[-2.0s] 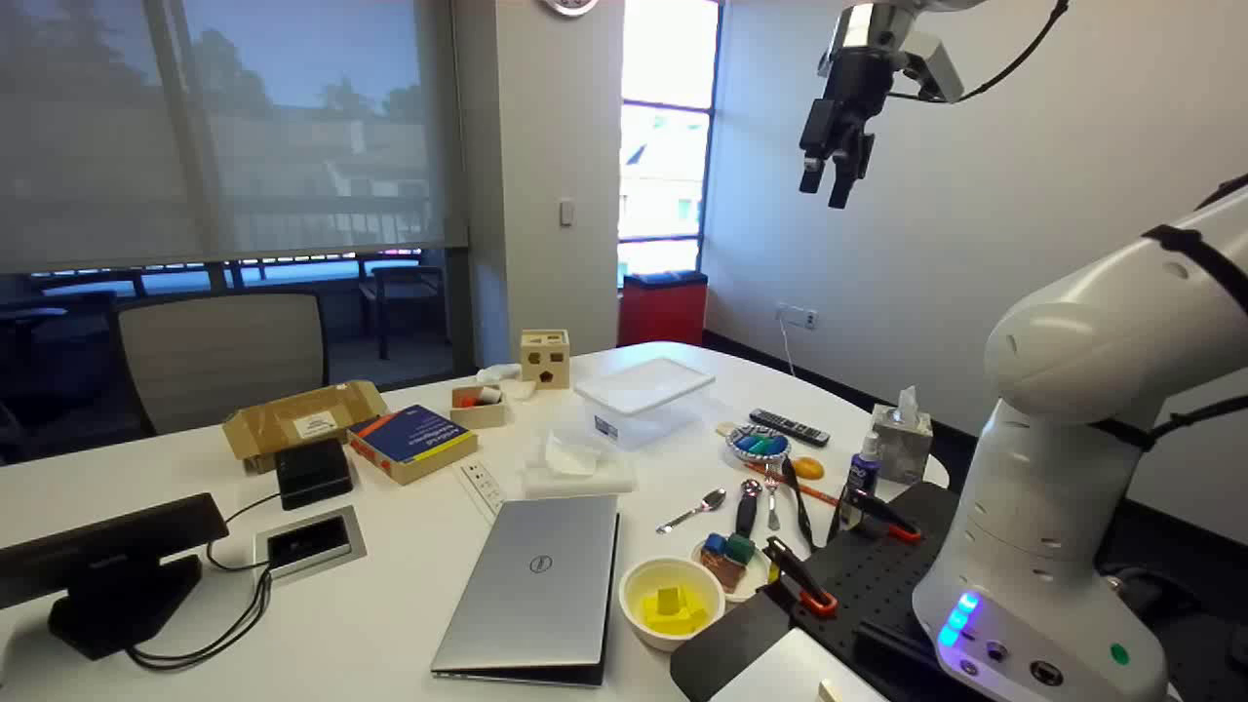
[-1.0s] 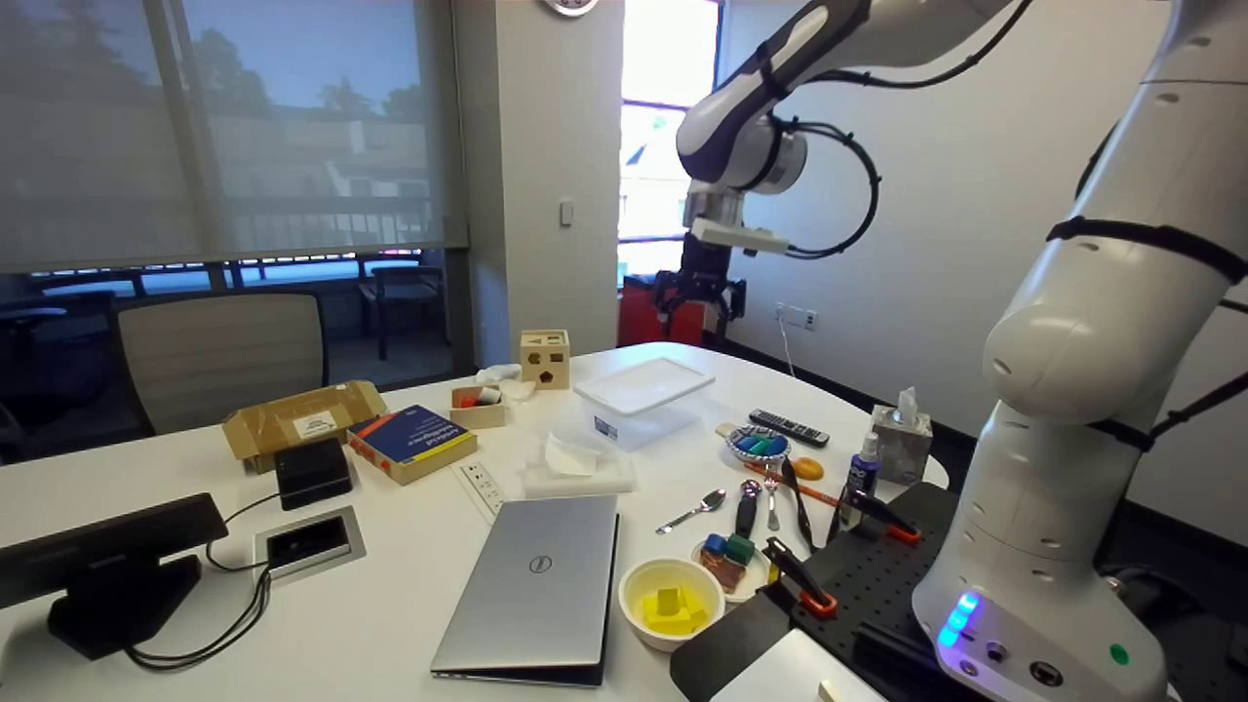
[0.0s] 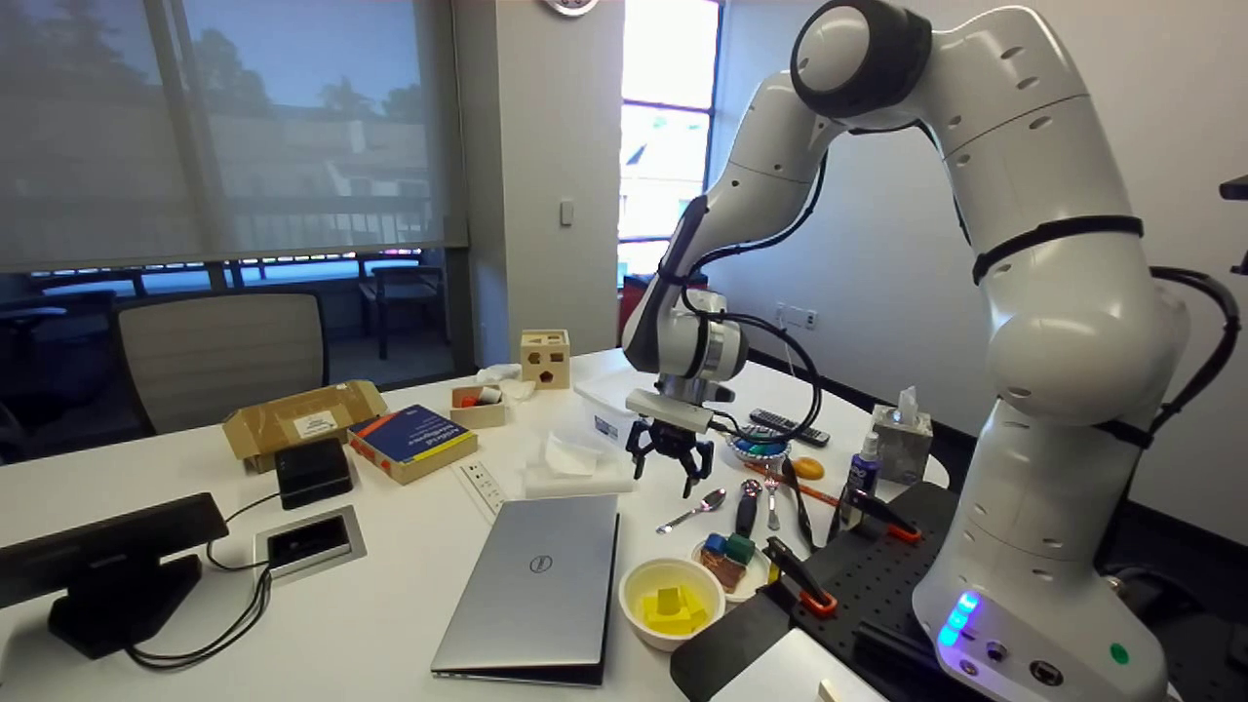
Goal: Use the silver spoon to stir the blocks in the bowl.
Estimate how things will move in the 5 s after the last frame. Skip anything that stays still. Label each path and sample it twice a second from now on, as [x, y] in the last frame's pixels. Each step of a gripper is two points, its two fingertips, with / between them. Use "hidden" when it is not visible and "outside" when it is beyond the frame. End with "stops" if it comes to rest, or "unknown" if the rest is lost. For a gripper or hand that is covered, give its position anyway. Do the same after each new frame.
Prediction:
silver spoon: [694, 511] [694, 511] [694, 511] [692, 510] [685, 506] [676, 502] [681, 470] [702, 434] [714, 421] [730, 428] [733, 429]
gripper: [685, 495]/[640, 478] [697, 504]/[656, 487] [699, 511]/[661, 495] [696, 520]/[665, 507] [676, 512]/[667, 508] [669, 511]/[665, 509] [671, 485]/[667, 481] [693, 444]/[689, 440] [692, 425]/[689, 421] [711, 435]/[708, 431] [713, 435]/[711, 431]

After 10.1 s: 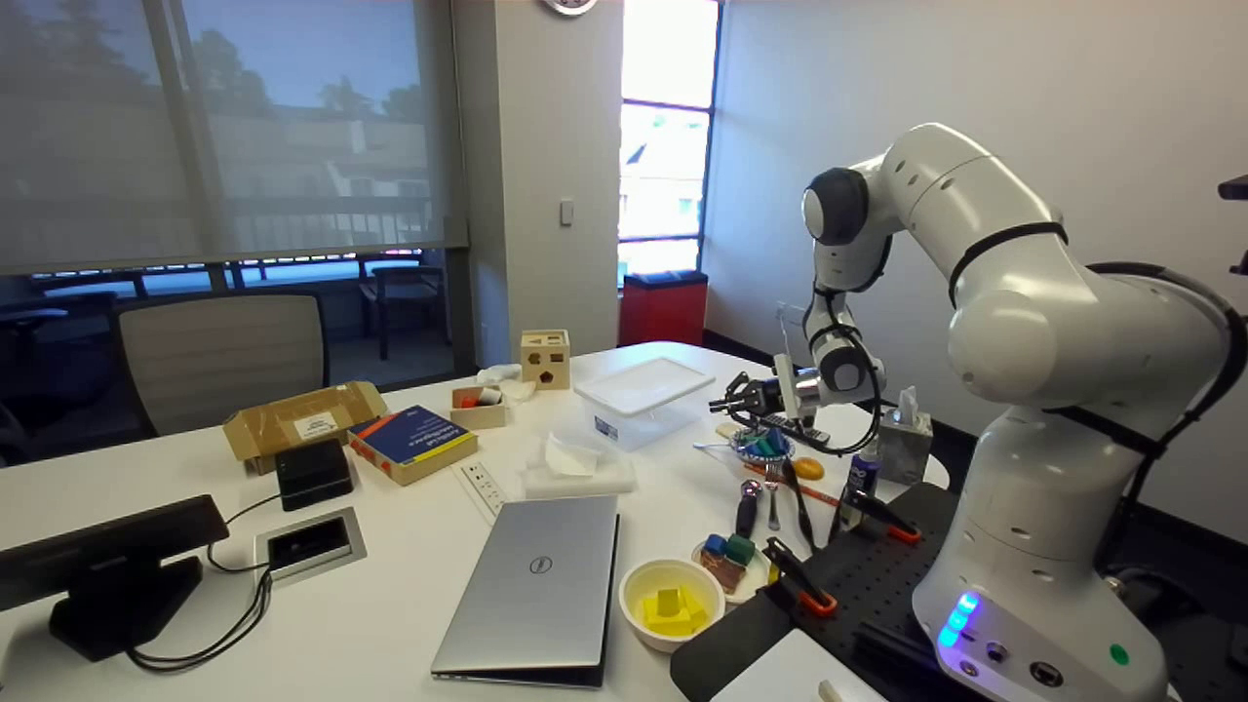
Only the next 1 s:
gripper: [713, 413]/[712, 408] [691, 423]/[689, 418] [692, 436]/[678, 421]

